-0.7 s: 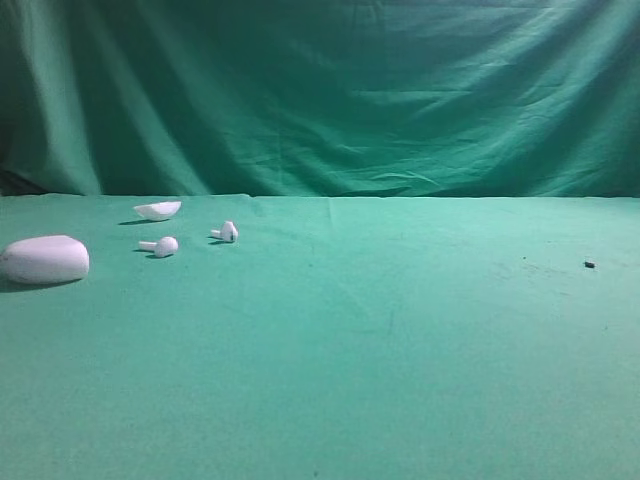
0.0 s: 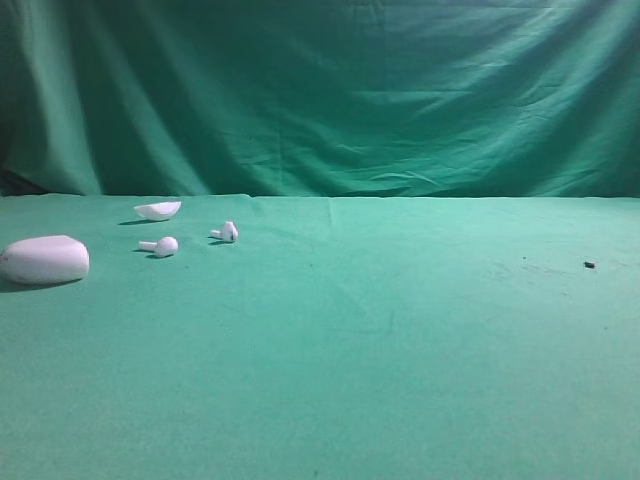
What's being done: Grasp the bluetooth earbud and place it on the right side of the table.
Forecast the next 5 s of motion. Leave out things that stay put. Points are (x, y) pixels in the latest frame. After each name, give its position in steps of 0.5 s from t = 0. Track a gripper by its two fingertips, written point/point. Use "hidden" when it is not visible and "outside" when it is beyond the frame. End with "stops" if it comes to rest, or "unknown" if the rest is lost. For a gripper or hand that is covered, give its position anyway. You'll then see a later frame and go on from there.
black robot gripper: outside outside outside outside outside outside (239, 192)/(272, 186) (219, 220)/(264, 212) (210, 237)/(254, 230) (217, 238)/(243, 234) outside

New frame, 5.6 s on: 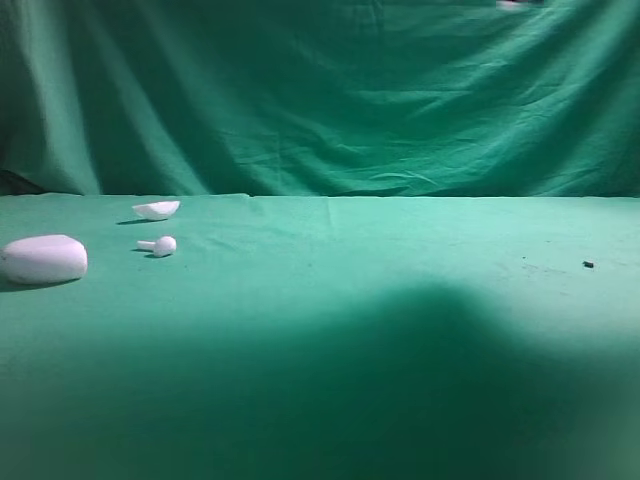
black robot gripper: outside outside (635, 230)/(638, 229) (614, 243)/(638, 239) (574, 157)/(638, 155) outside outside outside outside outside outside

